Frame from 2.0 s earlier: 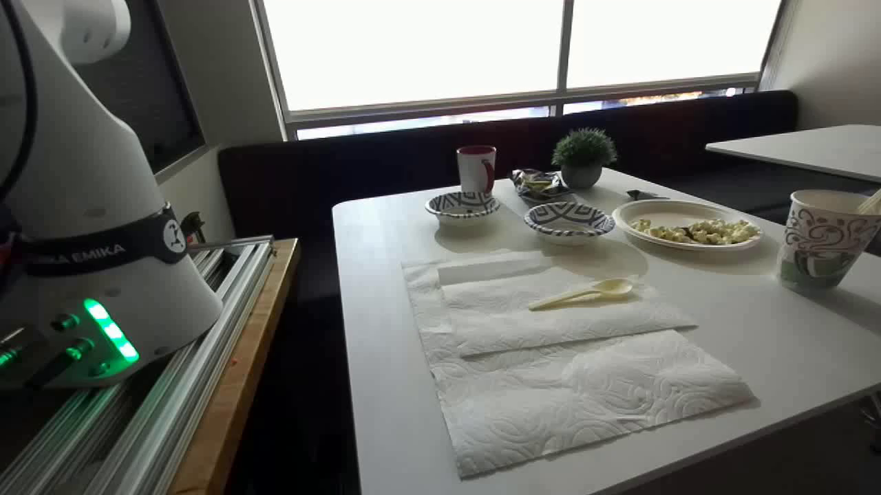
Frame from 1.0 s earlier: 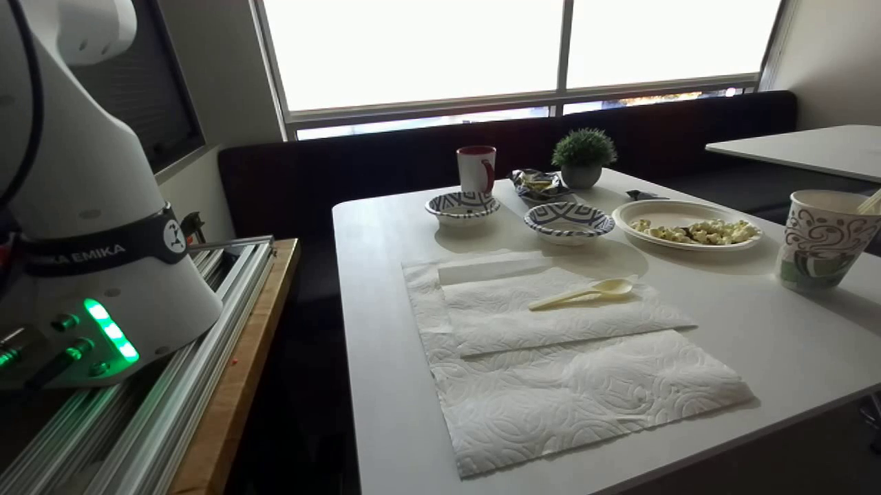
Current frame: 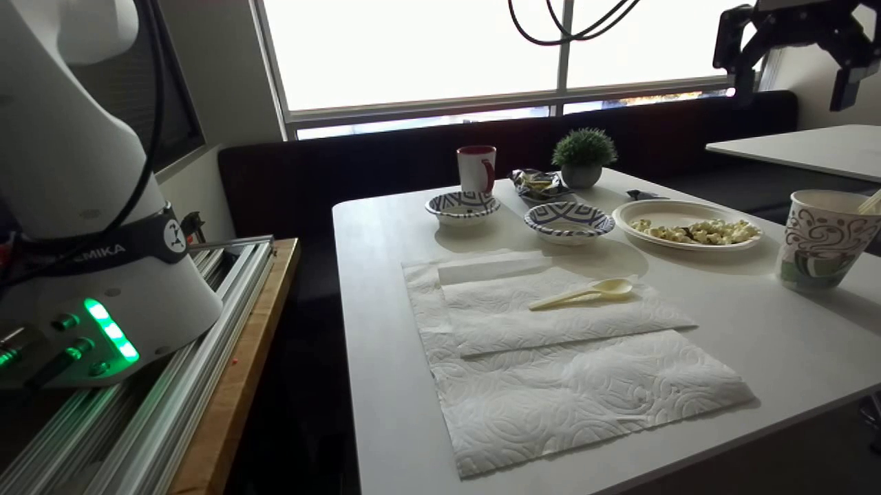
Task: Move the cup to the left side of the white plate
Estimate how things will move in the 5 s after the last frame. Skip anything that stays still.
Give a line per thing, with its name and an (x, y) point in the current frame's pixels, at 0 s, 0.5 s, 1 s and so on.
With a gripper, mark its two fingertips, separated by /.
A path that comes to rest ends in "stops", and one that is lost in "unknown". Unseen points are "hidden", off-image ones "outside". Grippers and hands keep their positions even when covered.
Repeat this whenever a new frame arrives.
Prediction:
patterned paper cup with spoon: (827, 239) (827, 239) (827, 239) (827, 239) (827, 239) (827, 239) (824, 232) (819, 222) (794, 183) (720, 162) (624, 154)
gripper: (840, 108)/(747, 106) (831, 166)/(747, 156) (836, 178)/(753, 166) (821, 181)/(743, 169) (812, 202)/(749, 190) (819, 209)/(762, 199) (806, 209)/(783, 205) (796, 195)/(792, 194) (775, 149)/(772, 149) (700, 128)/(697, 129) (609, 125)/(607, 126)

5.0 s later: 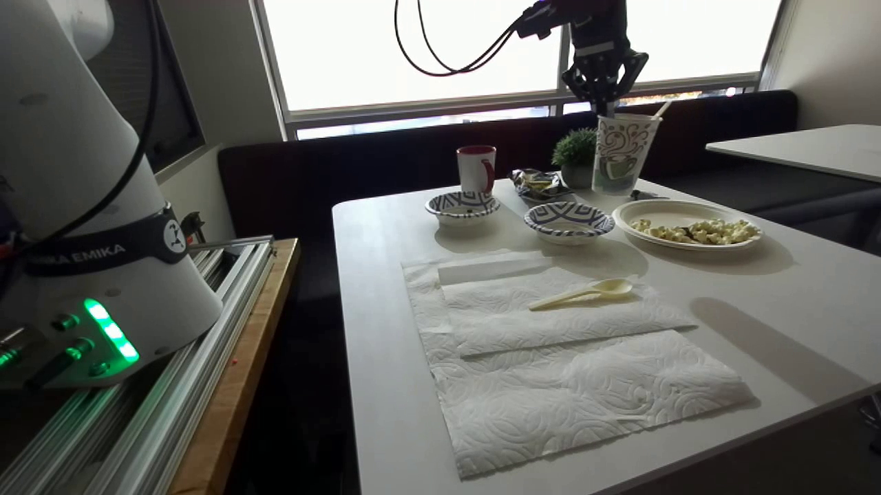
patterned paper cup with spoon: (624, 154) (585, 149) (585, 148) (633, 125) (637, 124) (622, 132) (617, 154) (610, 164) (603, 173) stops
gripper: (609, 125)/(607, 126) (570, 121)/(569, 121) (571, 121)/(569, 121) (615, 99)/(613, 99) (618, 100)/(616, 100) (603, 111)/(601, 112) (598, 134)/(596, 134) (593, 148)/(591, 148) (587, 153)/(585, 154) (598, 126)/(573, 130) (596, 66)/(547, 57)

